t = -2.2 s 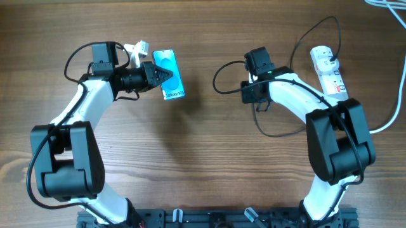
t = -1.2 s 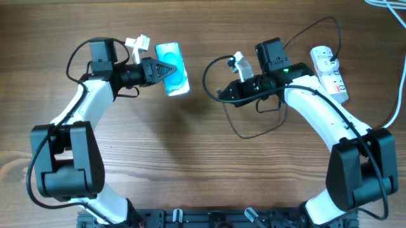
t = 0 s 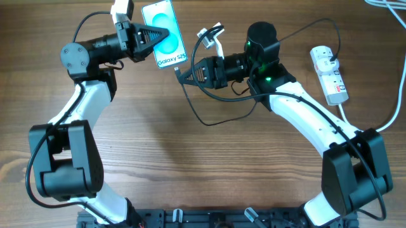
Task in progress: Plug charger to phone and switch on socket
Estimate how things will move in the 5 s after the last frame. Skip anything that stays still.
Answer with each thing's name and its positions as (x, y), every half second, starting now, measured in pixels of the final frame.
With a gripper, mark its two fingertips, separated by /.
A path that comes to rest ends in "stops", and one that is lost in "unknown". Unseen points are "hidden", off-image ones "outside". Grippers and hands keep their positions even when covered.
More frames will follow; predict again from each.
blue-screen Galaxy phone: (164, 34) (165, 34) (165, 34) (165, 34) (165, 34) (165, 34) (164, 34) (163, 34) (160, 32) (166, 38) (170, 40)
robot's left gripper: (168, 34)/(168, 34) (168, 34)/(168, 33) (168, 34)/(168, 33) (168, 34)/(168, 33) (168, 33)/(167, 33) (168, 34)/(168, 34) (167, 34)/(167, 34) (167, 35)/(166, 35) (165, 35)/(165, 35) (175, 46)/(175, 46) (174, 41)/(174, 41)
robot's right gripper: (179, 79)/(179, 79) (177, 77)/(177, 77) (176, 76)/(176, 76) (176, 74)/(176, 74) (176, 78)/(176, 78) (176, 76)/(176, 76) (175, 75)/(175, 75) (174, 74)/(174, 74) (172, 73)/(172, 73) (185, 58)/(187, 57) (176, 87)/(177, 86)

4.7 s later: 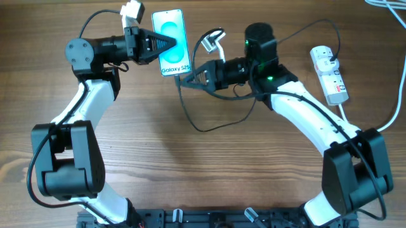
blue-screen Galaxy phone: (171, 42) (169, 39) (171, 37) (174, 36) (177, 38) (181, 44) (184, 49) (183, 49) (187, 58) (187, 56) (196, 61)
black charger cable: (258, 82) (256, 81) (258, 80) (260, 80) (261, 81) (260, 84) (260, 86) (259, 85) (261, 88) (261, 87) (265, 87)
robot's left gripper: (175, 44)/(175, 43) (174, 40)/(174, 40) (172, 38)/(171, 37) (179, 38)/(178, 38) (180, 38)/(180, 38) (180, 36)/(180, 36) (187, 51)/(187, 51) (187, 51)/(187, 51) (184, 52)/(181, 45) (184, 55)/(181, 48) (180, 51)/(177, 47)
robot's right gripper: (182, 82)/(184, 81) (176, 85)/(176, 85) (174, 81)/(174, 81) (181, 81)/(181, 81) (183, 81)/(183, 81) (183, 78)/(183, 78) (188, 65)/(190, 64) (182, 70)/(182, 70) (185, 78)/(185, 78) (187, 91)/(187, 91) (201, 76)/(201, 76)

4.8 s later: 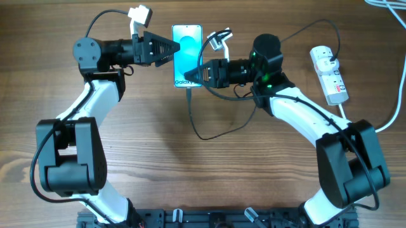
blue-screen Galaxy phone: (188, 56) (211, 72) (220, 87) (210, 95) (202, 98) (203, 98) (203, 97) (202, 97) stops
black charger cable: (261, 87) (274, 88) (280, 91) (277, 93) stops
robot's left gripper: (182, 52)/(179, 48) (179, 66)/(175, 46) (157, 97)/(171, 74) (121, 73)/(147, 57) stops
robot's right gripper: (186, 76)/(186, 76) (215, 91)/(215, 91) (222, 97)/(223, 97) (205, 110)/(206, 111) (201, 109)/(205, 110) (198, 109)/(209, 111) (194, 106)/(211, 109) (194, 104)/(212, 108) (189, 105)/(210, 108) (204, 104)/(226, 105) (299, 73)/(322, 81)

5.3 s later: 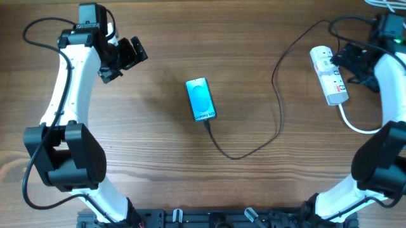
robot's right gripper: (343, 63)/(370, 82) (347, 72)/(375, 89) (340, 72)/(364, 88) (339, 71)/(363, 87) (340, 70)/(362, 87) (341, 70)/(363, 88) (353, 61)/(378, 80) (339, 73)/(363, 90) (338, 71)/(360, 88) (336, 73)/(358, 90) (341, 73)/(366, 92)

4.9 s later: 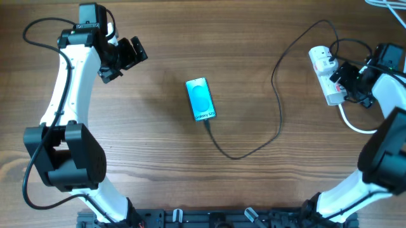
robot's left gripper: (120, 73)/(146, 57) (120, 73)/(146, 57) (117, 69)/(143, 53) (122, 81)/(148, 73) (125, 110)/(151, 109) (116, 124)/(143, 120) (106, 123)/(136, 119) stops
robot's right gripper: (335, 77)/(359, 95) (342, 72)/(367, 91) (342, 72)/(367, 91) (342, 72)/(367, 91) (342, 72)/(367, 91) (342, 72)/(367, 91) (342, 72)/(367, 91) (342, 72)/(367, 91) (342, 72)/(367, 91) (321, 51)/(351, 66) (283, 75)/(311, 75)

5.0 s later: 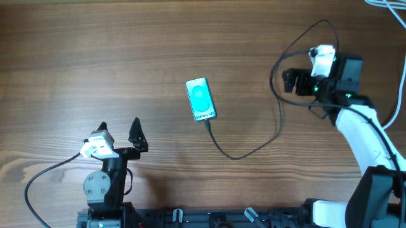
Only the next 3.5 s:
robot's right gripper: (283, 75)/(311, 75) (276, 110)/(304, 106) (276, 125)/(304, 121) (285, 121)/(317, 116) (289, 119)/(323, 113) stops

